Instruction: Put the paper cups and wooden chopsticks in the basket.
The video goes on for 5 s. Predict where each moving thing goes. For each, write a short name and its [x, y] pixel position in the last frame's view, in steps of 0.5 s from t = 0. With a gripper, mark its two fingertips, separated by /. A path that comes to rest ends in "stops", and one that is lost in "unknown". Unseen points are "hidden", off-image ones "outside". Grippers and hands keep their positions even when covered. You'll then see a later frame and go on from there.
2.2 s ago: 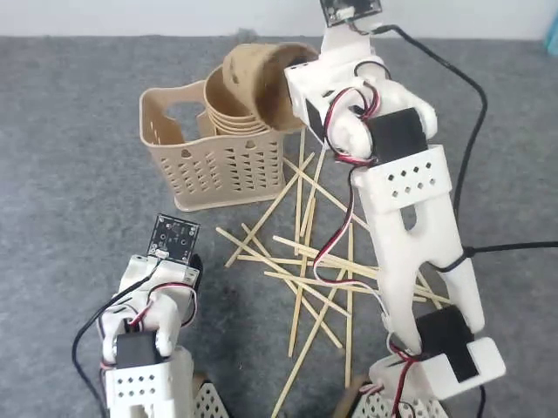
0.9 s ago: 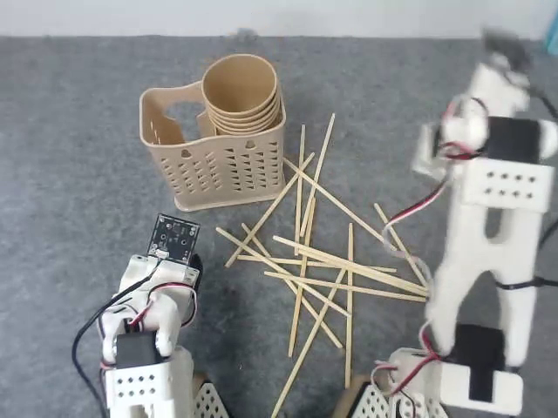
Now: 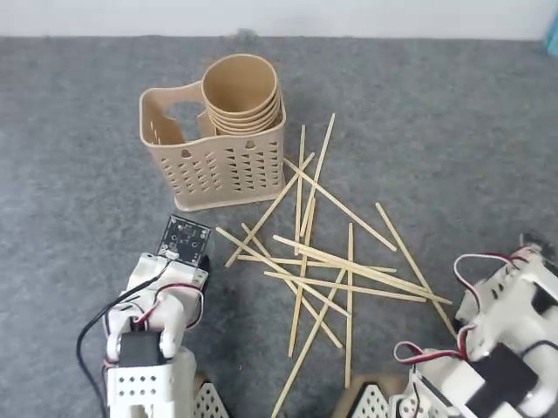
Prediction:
left gripper: [197, 254]/[205, 256] [201, 256]/[208, 258] [181, 255]/[189, 256] [169, 255]/[177, 255] [164, 256]/[172, 256] [163, 257]/[171, 257] [165, 258]/[172, 258] [179, 255]/[191, 256] [186, 247]/[220, 248] [197, 242]/[248, 243] [214, 244]/[248, 248]
right gripper: [521, 237]/[532, 239] [516, 244]/[525, 246] [516, 244]/[525, 246] [525, 251]/[533, 253] [525, 252]/[533, 254] [525, 252]/[533, 254] [525, 253]/[533, 254] [524, 252]/[532, 254] [522, 251]/[530, 253] stops

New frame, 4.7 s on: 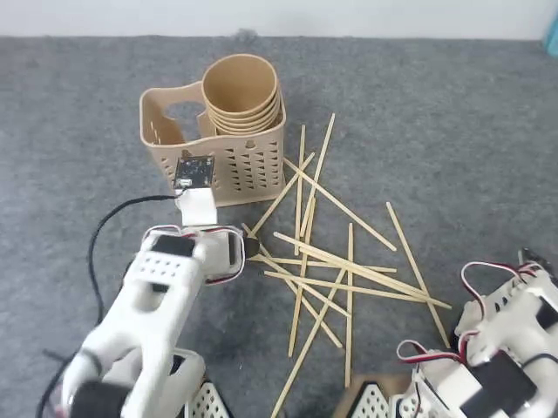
wooden chopstick: [283, 273] [281, 273] [263, 293] [233, 301] [203, 286] [172, 219] [153, 161] hidden [36, 297] [31, 299] hidden
left gripper: [208, 244]/[258, 246] [218, 245]/[242, 248] [224, 246]/[233, 246] [219, 243]/[227, 244] [204, 226]/[212, 226] [166, 168]/[173, 168] [120, 73]/[127, 74] [110, 27]/[117, 27] [84, 63]/[101, 57] [12, 108]/[44, 96] [12, 186]/[45, 179]

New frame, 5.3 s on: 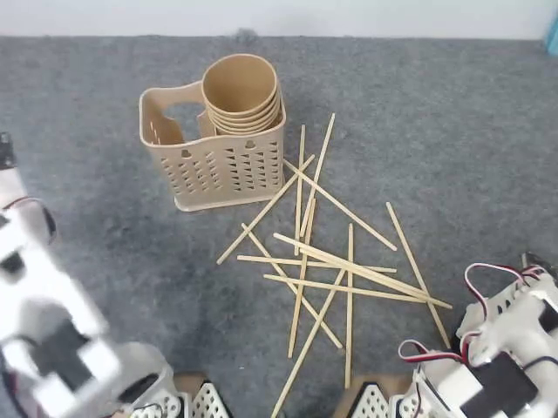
wooden chopstick: hidden hidden [33, 298] [32, 305] [45, 256] [75, 173] [105, 91] [137, 120] [147, 123] [153, 121] [159, 117]
left gripper: [12, 233]/[45, 228] [17, 234]/[45, 229] [22, 235]/[45, 230] [16, 230]/[27, 227] [4, 181]/[12, 179] [2, 101]/[7, 100] [0, 21]/[2, 21] [78, 42]/[93, 39] [25, 100]/[30, 92] [23, 163]/[26, 155] [61, 230]/[69, 222]
right gripper: [524, 254]/[532, 256] [524, 254]/[532, 256] [524, 254]/[532, 256] [524, 254]/[532, 256] [524, 254]/[532, 256] [524, 254]/[532, 256] [524, 254]/[532, 256] [524, 254]/[532, 256] [524, 254]/[532, 256] [517, 251]/[526, 253] [506, 246]/[516, 249]

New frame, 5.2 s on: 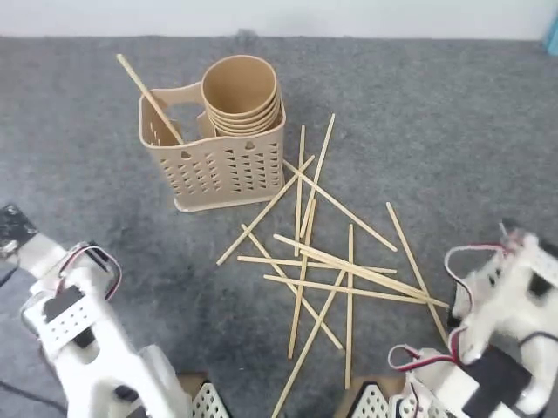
wooden chopstick: [418, 274] [418, 274] [418, 274] [412, 276] [377, 205] [342, 135] [306, 80] [269, 89] [232, 98] [209, 105] [207, 110]
wooden chopstick: [350, 264] [350, 264] [350, 264] [348, 266] [336, 283] [324, 300] [314, 313] stops
wooden chopstick: [375, 279] [375, 279] [375, 279] [375, 279] [358, 295] [342, 312] [329, 326] stops
wooden chopstick: [344, 288] [344, 288] [344, 288] [332, 293] [329, 314] [327, 336] [324, 354] stops
left gripper: [77, 256]/[86, 249] [77, 256]/[86, 249] [77, 256]/[86, 249] [77, 255]/[86, 248] [85, 252]/[94, 246] [93, 249]/[103, 243] [99, 246]/[109, 241] stops
right gripper: [501, 244]/[512, 247] [427, 216]/[453, 218] [389, 218]/[412, 214] [391, 217]/[399, 215] [374, 157]/[385, 158] [357, 98]/[371, 101] [337, 48]/[356, 53] [302, 36]/[334, 42] [267, 24]/[311, 30] [261, 69]/[308, 72] [300, 200]/[334, 191]

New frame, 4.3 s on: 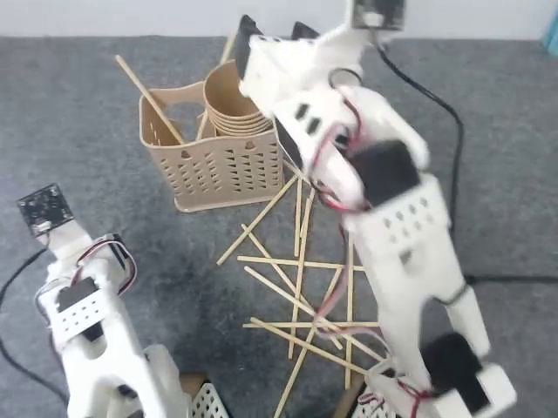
wooden chopstick: [340, 204] [340, 204] [340, 204] [340, 204] [340, 204] [340, 204] [340, 202] [340, 202] [349, 203] [364, 199] [365, 198]
right gripper: [246, 17]/[298, 24] [285, 148]/[324, 143] [314, 259]/[342, 245] [315, 216]/[344, 209] [323, 216]/[351, 207] [329, 216]/[356, 207] [334, 210]/[354, 202] [337, 204]/[347, 200] [346, 204]/[353, 203] [360, 202]/[367, 202] [361, 202]/[369, 202]

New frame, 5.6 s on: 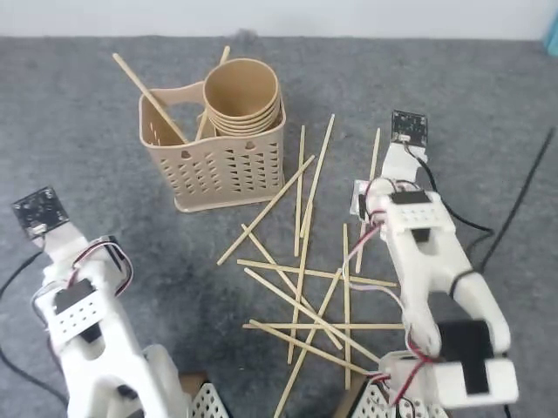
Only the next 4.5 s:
wooden chopstick: [368, 200] [355, 193] [321, 184] [278, 144] [248, 106] hidden hidden [205, 111] stops
right gripper: [364, 205]/[371, 205] [350, 199]/[358, 199] [316, 186]/[325, 186] [275, 152]/[285, 145] [204, 65]/[215, 62] [143, 10]/[160, 6] [138, 32]/[168, 21] [187, 111]/[223, 94] [333, 207]/[365, 198] [401, 242]/[432, 239]

